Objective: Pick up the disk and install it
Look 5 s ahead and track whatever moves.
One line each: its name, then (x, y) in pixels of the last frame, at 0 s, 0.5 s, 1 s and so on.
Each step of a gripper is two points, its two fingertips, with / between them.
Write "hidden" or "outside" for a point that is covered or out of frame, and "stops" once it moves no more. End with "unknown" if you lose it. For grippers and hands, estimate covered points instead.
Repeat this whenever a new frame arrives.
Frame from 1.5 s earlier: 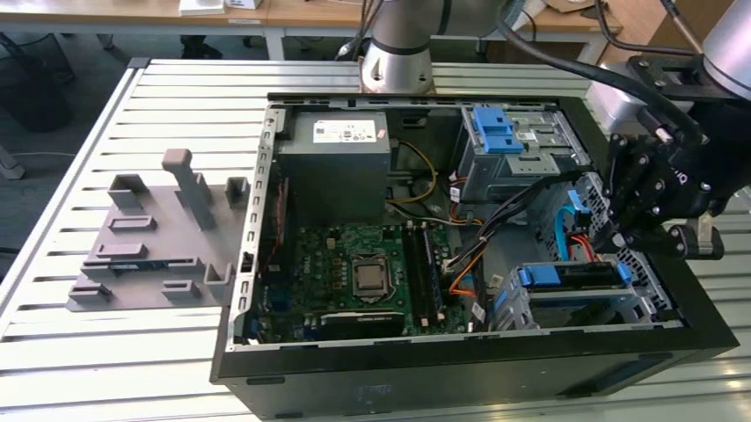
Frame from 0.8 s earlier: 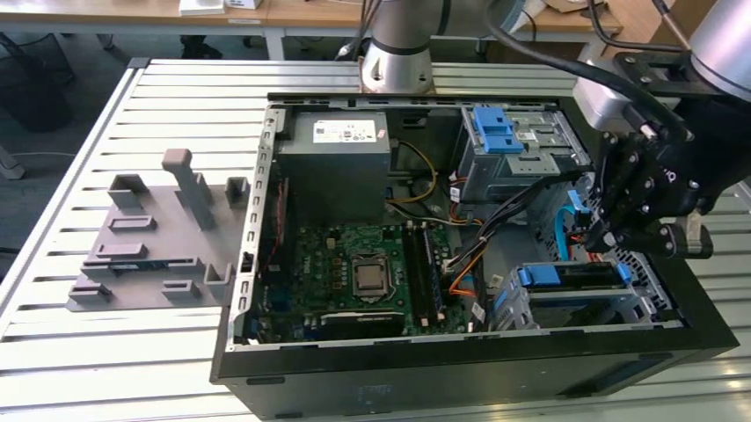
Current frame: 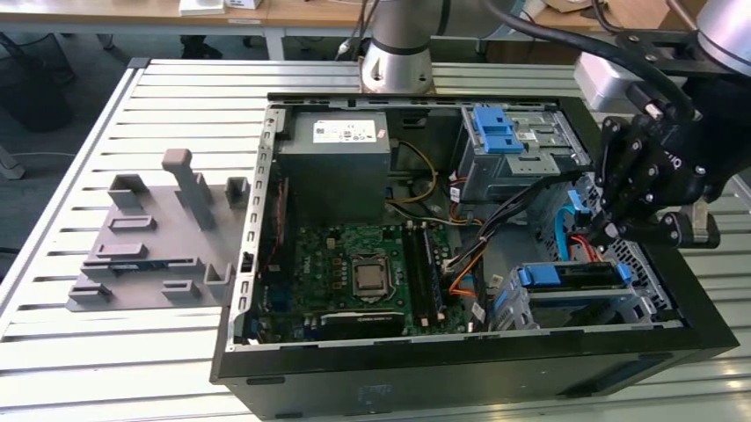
gripper: (597, 239)/(597, 239) (591, 237)/(591, 238) (588, 229)/(588, 229) (586, 220)/(587, 221) (583, 211)/(583, 212) (583, 210)/(583, 211) (582, 209)/(583, 212) (579, 206)/(582, 213) (576, 202)/(581, 215) (573, 205)/(579, 217) (571, 208)/(577, 220)

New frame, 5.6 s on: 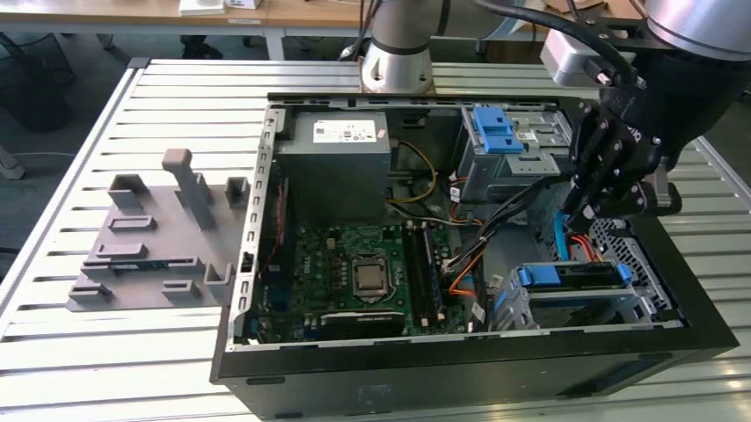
gripper: (571, 213)/(577, 225) (574, 221)/(576, 226) (571, 218)/(573, 223) (569, 215)/(571, 220) (571, 221)/(573, 226) (572, 228)/(574, 233) (571, 232)/(573, 237) (570, 239)/(572, 244) stops

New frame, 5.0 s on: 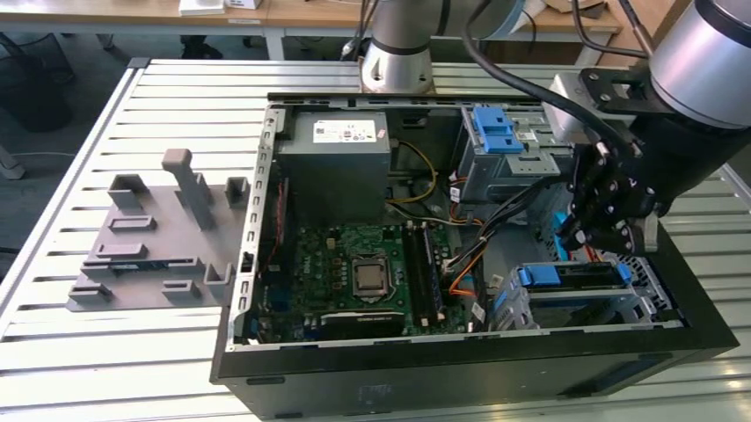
gripper: (567, 237)/(569, 243) (569, 244)/(571, 250) (572, 252)/(574, 258) (572, 253)/(574, 259) (573, 254)/(575, 260) (574, 256)/(576, 261) stops

